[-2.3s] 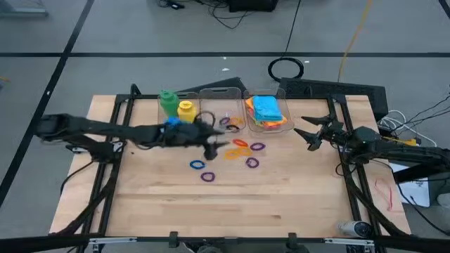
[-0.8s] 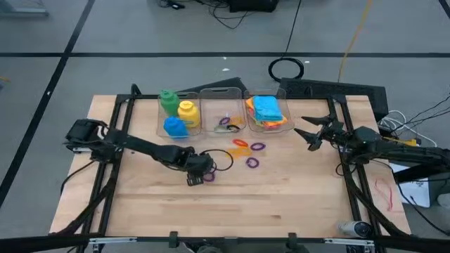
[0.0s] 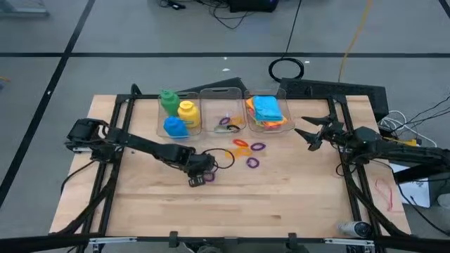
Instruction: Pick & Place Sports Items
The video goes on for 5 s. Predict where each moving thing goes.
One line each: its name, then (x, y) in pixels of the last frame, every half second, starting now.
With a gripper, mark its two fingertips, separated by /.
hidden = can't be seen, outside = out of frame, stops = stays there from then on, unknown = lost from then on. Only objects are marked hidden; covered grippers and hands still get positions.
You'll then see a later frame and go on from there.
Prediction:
blue hair tie: hidden (215, 155) (234, 130) (227, 126) (220, 121) (214, 118) (213, 120) (212, 125) stops
left gripper: (198, 164)/(200, 166) (214, 153)/(215, 155) (235, 131)/(236, 133) (227, 126)/(229, 128) (220, 122)/(221, 123) (213, 117)/(216, 120) (211, 115)/(218, 123) (218, 126)/(224, 134) (223, 139)/(229, 147) (220, 158)/(222, 167) (213, 167)/(214, 176)

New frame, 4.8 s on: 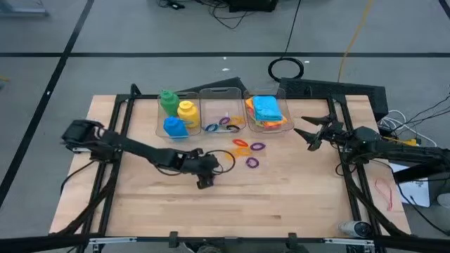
purple hair tie: hidden hidden hidden hidden hidden hidden hidden (236, 145) (232, 130) (227, 114) (224, 114)
left gripper: (215, 165)/(217, 174) (209, 170)/(210, 178) (211, 164)/(212, 171) (208, 166)/(209, 174) (206, 172)/(207, 177) (212, 169)/(212, 171) (226, 157)/(227, 159) (233, 144)/(234, 145) (229, 128)/(230, 130) (225, 113)/(226, 114) (222, 108)/(226, 111)

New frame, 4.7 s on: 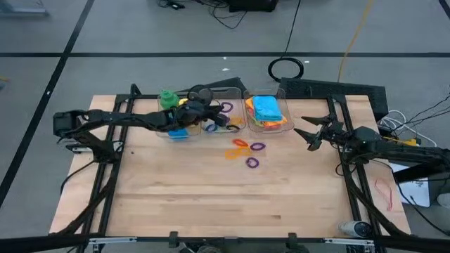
purple hair tie: (226, 108) (223, 119) (221, 126) stops
left gripper: (223, 107)/(224, 108) (222, 109)/(227, 113) (222, 117)/(229, 124) (224, 135)/(229, 145) (227, 153)/(229, 167) (231, 153)/(234, 164) (235, 153)/(239, 161) (233, 153)/(239, 162) (232, 155)/(238, 163) (232, 156)/(235, 160) (234, 156)/(236, 158)

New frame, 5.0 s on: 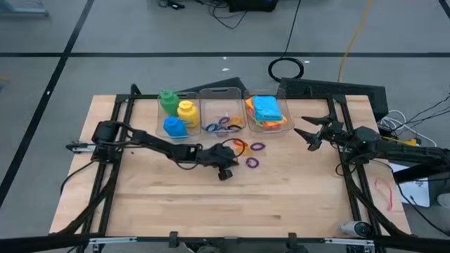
orange hair tie: hidden (238, 144) (225, 115) stops
left gripper: (234, 156)/(236, 158) (239, 140)/(240, 142) (227, 109)/(229, 110) (229, 109)/(230, 110) (221, 121)/(222, 123) (197, 135)/(198, 137) (185, 135)/(185, 136) (179, 134)/(179, 136) (173, 135)/(173, 136) (168, 135)/(168, 136) (165, 134)/(165, 136)

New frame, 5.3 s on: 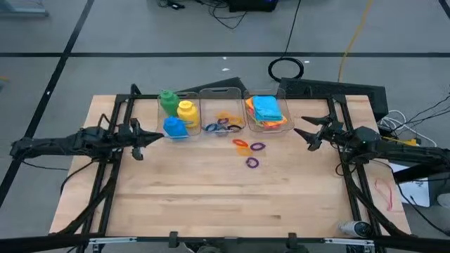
right gripper: (301, 117)/(293, 129) (301, 117)/(293, 129) (301, 117)/(293, 129) (301, 117)/(293, 129) (301, 117)/(294, 128) (301, 117)/(294, 128) (301, 117)/(295, 126) (301, 116)/(296, 123) (298, 124)/(292, 128) (286, 147)/(285, 149) (273, 149)/(273, 151)

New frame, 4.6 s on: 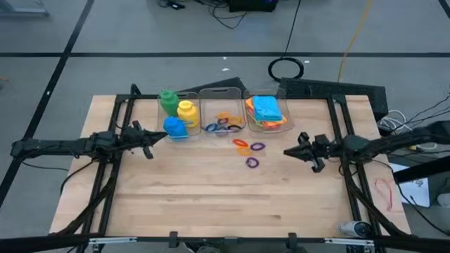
orange hair tie: (244, 151) (243, 151) (243, 151) (243, 152) (243, 156) (243, 160) (243, 164) (242, 168) (242, 171) (242, 173) (245, 178)
red hair tie: (240, 143) (240, 143) (240, 143) (240, 143) (240, 144) (241, 145) (241, 146) (240, 146) (240, 147) (241, 160) (243, 164)
purple hair tie: (252, 162) (252, 162) (252, 162) (252, 162) hidden hidden hidden hidden (257, 171) (260, 180) (260, 180)
right gripper: (283, 151)/(283, 153) (270, 148)/(270, 150) (256, 146)/(256, 148) (246, 145)/(246, 147) (247, 150)/(247, 153) (249, 156)/(249, 158) (248, 154)/(248, 156) (246, 149)/(246, 151) (245, 145)/(245, 147) (247, 159)/(247, 161) (252, 154)/(252, 157)

